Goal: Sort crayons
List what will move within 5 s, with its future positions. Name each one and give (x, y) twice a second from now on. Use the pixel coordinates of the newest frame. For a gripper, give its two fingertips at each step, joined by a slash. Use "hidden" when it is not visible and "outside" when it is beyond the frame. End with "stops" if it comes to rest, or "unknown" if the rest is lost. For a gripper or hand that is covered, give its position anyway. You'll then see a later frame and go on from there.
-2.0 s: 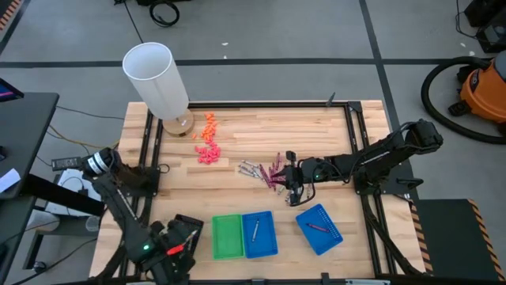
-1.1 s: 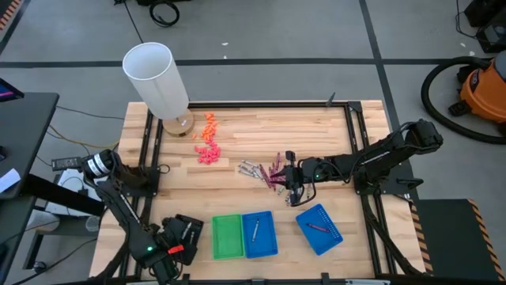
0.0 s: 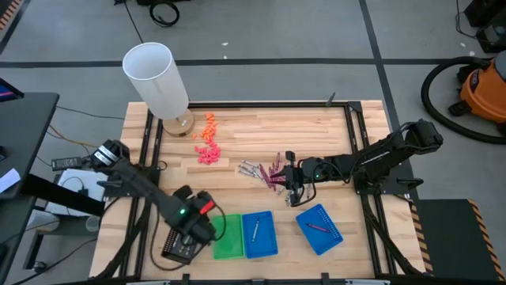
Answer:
gray crayon: (247, 173) (247, 173) (247, 173) (247, 173) (247, 173) (247, 173) hidden hidden hidden hidden (191, 232)
robot's left gripper: (199, 206)/(204, 213) (217, 187)/(219, 195) (235, 173)/(236, 180) (243, 168)/(244, 175) (246, 169)/(246, 176) (245, 173)/(244, 180) (243, 179)/(243, 180) (234, 191)/(234, 191) (218, 215)/(218, 215) (197, 230)/(197, 231) (188, 235)/(188, 235)
robot's right gripper: (270, 182)/(270, 177) (271, 182)/(271, 177) (275, 172)/(275, 168) (275, 172)/(275, 168) (277, 172)/(278, 168) (278, 172)/(278, 168) (278, 173)/(278, 169) (278, 173)/(278, 169) (277, 175)/(277, 171) stops

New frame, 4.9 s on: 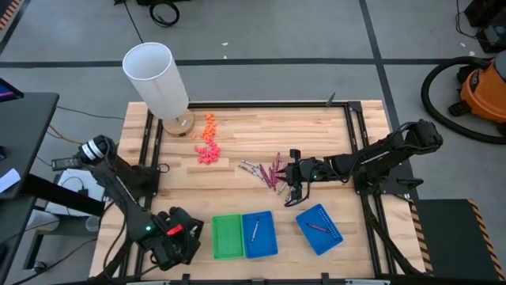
gray crayon: (247, 169) (247, 169) (247, 169) (247, 169) (247, 169) (247, 169) (247, 169) (243, 173) (241, 186) hidden (214, 230)
robot's left gripper: (189, 234)/(189, 235) (182, 234)/(185, 236) (194, 208)/(199, 213) (220, 188)/(223, 194) (236, 168)/(238, 174) (245, 157)/(246, 163) (247, 167)/(247, 172) (243, 174)/(243, 177) (242, 186)/(242, 187) (229, 205)/(229, 205) (216, 227)/(216, 227)

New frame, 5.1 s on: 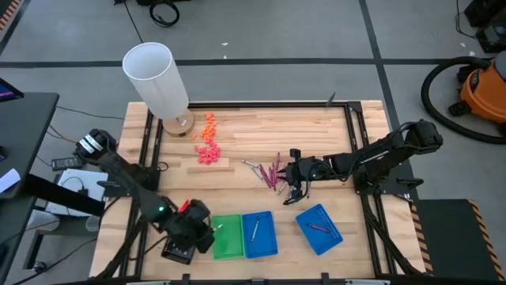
gray crayon: (214, 230) (196, 232) (178, 234) hidden hidden hidden (183, 234) stops
robot's left gripper: (213, 231)/(213, 231) (195, 251)/(196, 251) (179, 243)/(180, 243) (179, 230)/(183, 232) (191, 206)/(197, 211) (210, 190)/(214, 196) (235, 173)/(237, 180) (245, 162)/(246, 169) (249, 155)/(249, 162) (247, 162)/(247, 168) (243, 166)/(243, 166)

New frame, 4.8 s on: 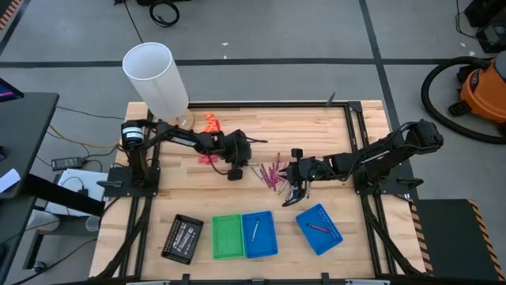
gray crayon: (250, 165) hidden hidden hidden (182, 230) (178, 235) (179, 240) stops
robot's left gripper: (245, 164)/(245, 166) (238, 173)/(238, 173) (220, 196)/(220, 196) (202, 225)/(202, 225) (181, 234)/(181, 235) (178, 230)/(184, 235) (202, 204)/(206, 210) (212, 188)/(216, 195) (210, 187)/(214, 194) (208, 190)/(212, 197) (214, 190)/(217, 197)
robot's right gripper: (279, 175)/(279, 172) (280, 176)/(279, 172) (279, 176)/(279, 172) (279, 176)/(278, 173) (278, 177)/(278, 173) (278, 176)/(278, 173) (276, 167)/(276, 164) (268, 173)/(268, 169) (254, 182)/(254, 174) (254, 182)/(255, 175) (253, 181)/(253, 180)

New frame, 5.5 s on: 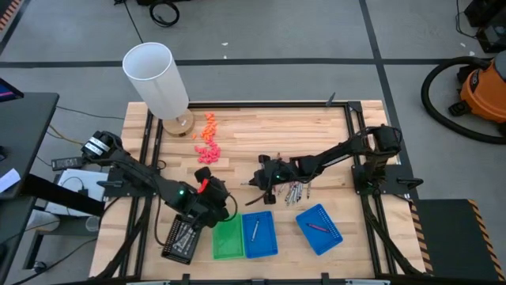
gray crayon: (249, 184) (242, 189) (241, 190) (235, 196) (229, 202) (203, 220) (181, 233) (178, 234) (176, 234) hidden hidden
robot's left gripper: (225, 182)/(230, 192) (235, 185)/(238, 195) (237, 189)/(238, 192) (237, 190)/(238, 191) (222, 202)/(223, 204) (198, 221)/(199, 222) (180, 235)/(181, 236) (175, 242)/(176, 243) (175, 240)/(177, 241) (174, 237)/(179, 241) (184, 226)/(190, 230)
robot's right gripper: (250, 185)/(250, 183) (245, 191)/(245, 189) (244, 192)/(244, 190) (247, 193)/(246, 187) (258, 183)/(257, 174) (259, 179)/(259, 170) (259, 179)/(259, 170) (259, 179)/(259, 170) (261, 179)/(260, 171) (263, 178)/(262, 169) (263, 176)/(262, 167)

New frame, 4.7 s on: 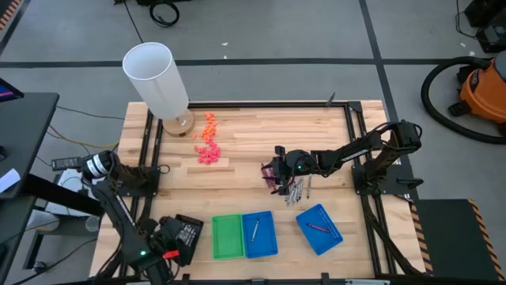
robot's left gripper: (176, 235)/(182, 239) (189, 220)/(195, 225) (197, 206)/(201, 212) (200, 203)/(204, 210) (200, 203)/(204, 210) (209, 190)/(210, 197) (209, 181)/(208, 186) (209, 182)/(208, 188) (202, 177)/(202, 184) (200, 184)/(200, 192) (202, 187)/(202, 195)
robot's right gripper: (262, 178)/(262, 169) (266, 175)/(265, 167) (270, 167)/(270, 159) (275, 153)/(278, 146) (286, 159)/(288, 152) (305, 171)/(309, 164) (306, 180)/(311, 174) (305, 186)/(310, 180) (309, 188)/(315, 184) (310, 186)/(312, 185) (307, 184)/(308, 183)

